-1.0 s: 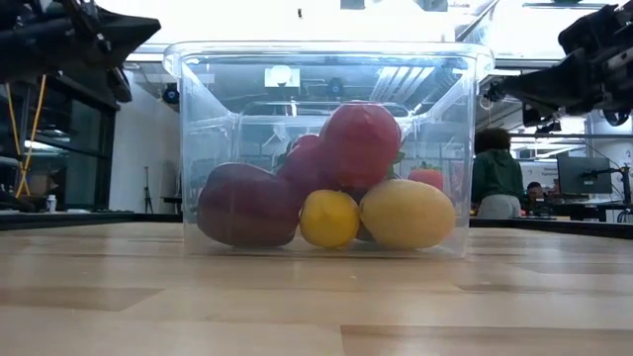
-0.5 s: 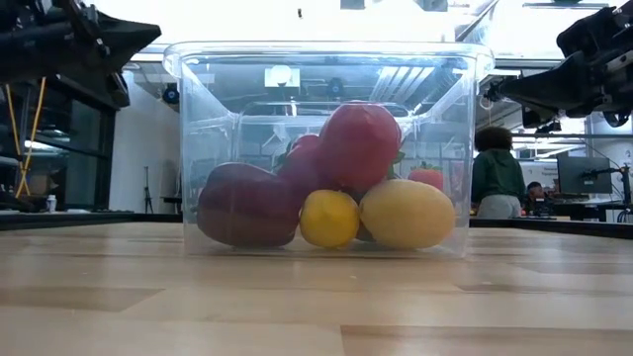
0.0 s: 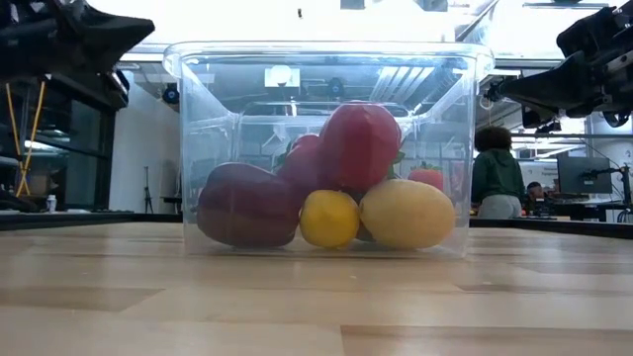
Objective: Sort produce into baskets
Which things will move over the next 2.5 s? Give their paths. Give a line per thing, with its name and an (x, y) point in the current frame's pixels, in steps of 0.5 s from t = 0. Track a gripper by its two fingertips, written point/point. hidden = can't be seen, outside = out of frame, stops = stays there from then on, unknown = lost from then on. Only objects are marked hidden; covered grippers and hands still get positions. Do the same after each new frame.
robot's left gripper: (158, 29)/(158, 29) (156, 80)/(156, 80) stops

